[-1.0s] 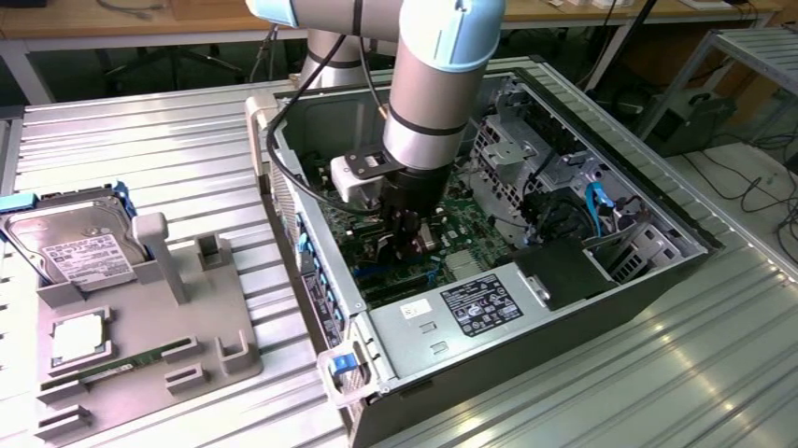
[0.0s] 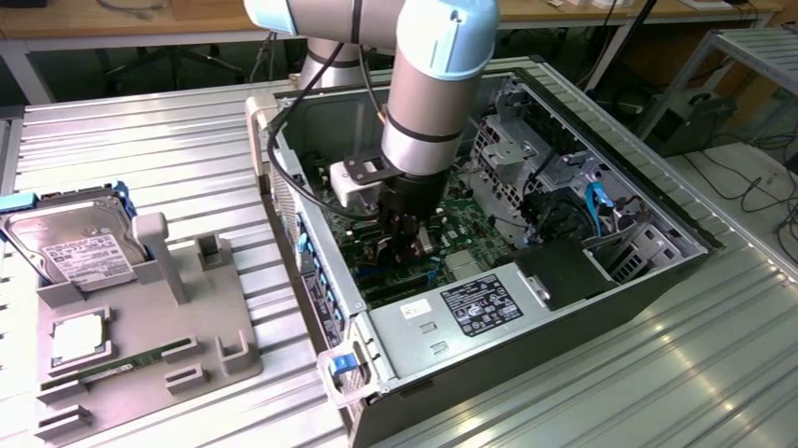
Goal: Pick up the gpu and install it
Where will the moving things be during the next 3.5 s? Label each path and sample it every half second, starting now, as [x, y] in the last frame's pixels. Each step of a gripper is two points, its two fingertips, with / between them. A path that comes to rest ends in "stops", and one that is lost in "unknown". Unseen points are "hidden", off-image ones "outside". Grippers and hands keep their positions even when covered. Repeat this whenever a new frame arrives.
gripper: [389, 257]/[395, 268] [389, 258]/[395, 268] [388, 255]/[397, 269] [392, 241]/[401, 256] [397, 223]/[406, 238] [398, 220]/[407, 235] [401, 226]/[403, 229] [402, 227]/[402, 228]

